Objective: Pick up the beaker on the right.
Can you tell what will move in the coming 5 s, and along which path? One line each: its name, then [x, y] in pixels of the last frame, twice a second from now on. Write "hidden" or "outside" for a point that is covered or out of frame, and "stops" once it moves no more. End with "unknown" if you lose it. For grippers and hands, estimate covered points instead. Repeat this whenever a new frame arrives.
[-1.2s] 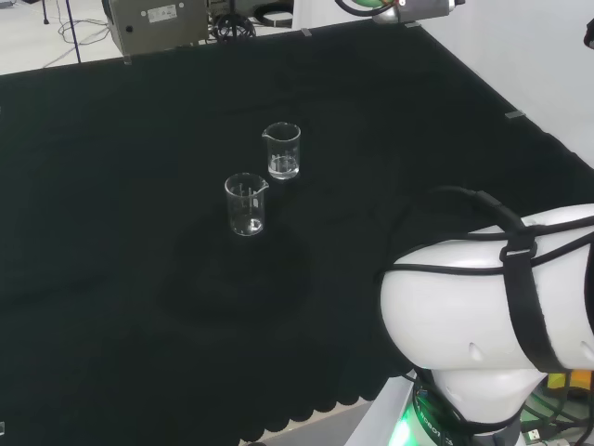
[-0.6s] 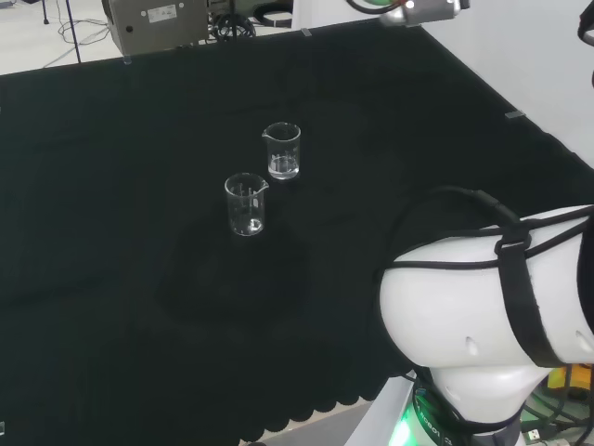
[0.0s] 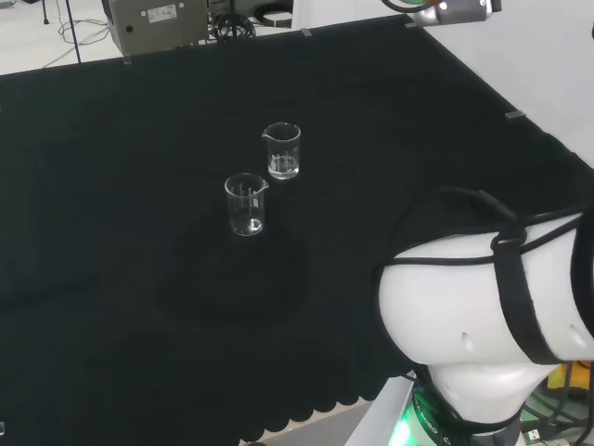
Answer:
robot's hand: outside outside [373, 47] [346, 59] [326, 82] [306, 102] [289, 113] [288, 115] [282, 126] [280, 129] [274, 131]

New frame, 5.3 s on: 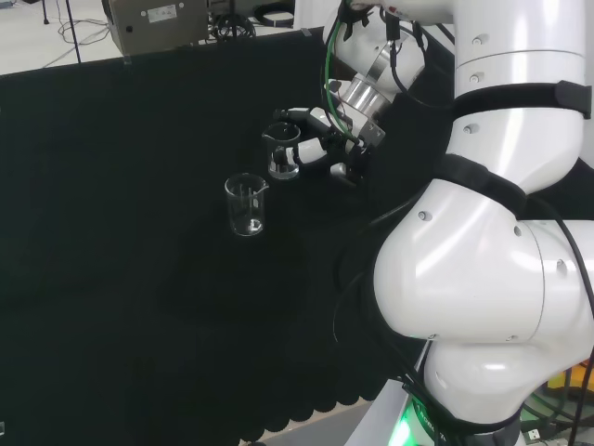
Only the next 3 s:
glass beaker with clear liquid: [282, 151] [282, 151] [282, 151] [282, 152] [283, 152] [290, 144] [307, 115]
robot's hand: [274, 135] [271, 137] [270, 143] [267, 143] [267, 152] [273, 142] [289, 109]

